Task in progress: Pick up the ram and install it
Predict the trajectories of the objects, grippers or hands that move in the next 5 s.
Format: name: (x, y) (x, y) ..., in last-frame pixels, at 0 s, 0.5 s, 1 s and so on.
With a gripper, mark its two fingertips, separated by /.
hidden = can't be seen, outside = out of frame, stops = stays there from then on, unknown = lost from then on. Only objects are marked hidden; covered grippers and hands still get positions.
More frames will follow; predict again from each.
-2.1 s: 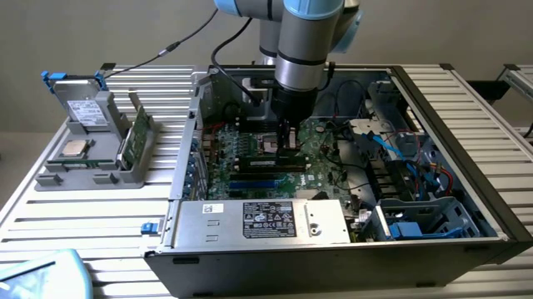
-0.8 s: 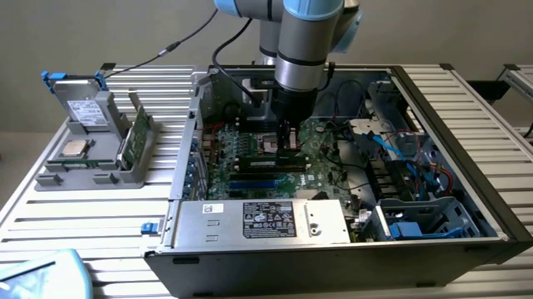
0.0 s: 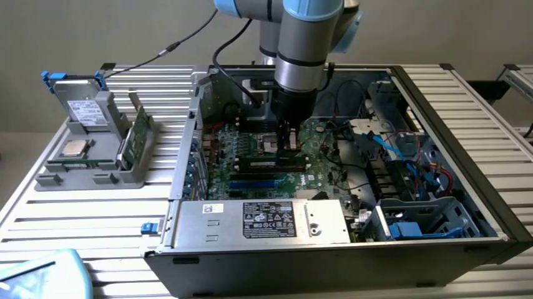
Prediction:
gripper: (280, 161)/(281, 162) (280, 161)/(281, 162) (280, 161)/(281, 162) (280, 161)/(281, 163) (280, 158)/(281, 166) (279, 155)/(281, 167) (273, 154)/(275, 166) (271, 148)/(273, 160) (271, 144)/(273, 156) (271, 145)/(273, 156) (272, 149)/(272, 152)

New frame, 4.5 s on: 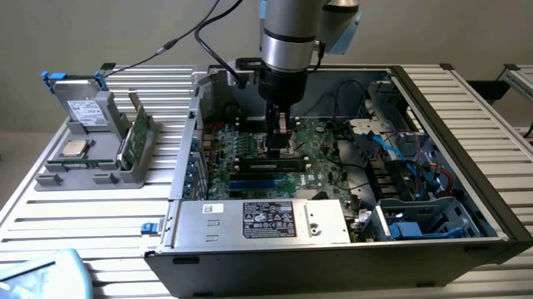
gripper: (271, 145)/(273, 156) (272, 149)/(272, 152) (272, 150)/(272, 151) (272, 150)/(272, 151) (272, 150)/(272, 151) (277, 151)/(277, 151) (284, 151)/(284, 151) (289, 152)/(289, 153) (289, 155)/(289, 155) (289, 158)/(289, 158) (289, 160)/(289, 160)

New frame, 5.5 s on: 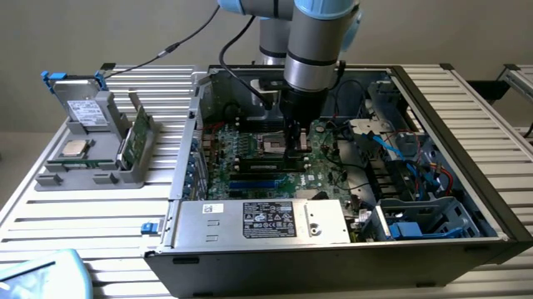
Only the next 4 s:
gripper: (289, 161)/(289, 161) (289, 162)/(289, 162) (289, 160)/(289, 160) (286, 157)/(286, 157) (280, 157)/(280, 157) (273, 156)/(273, 157) stops

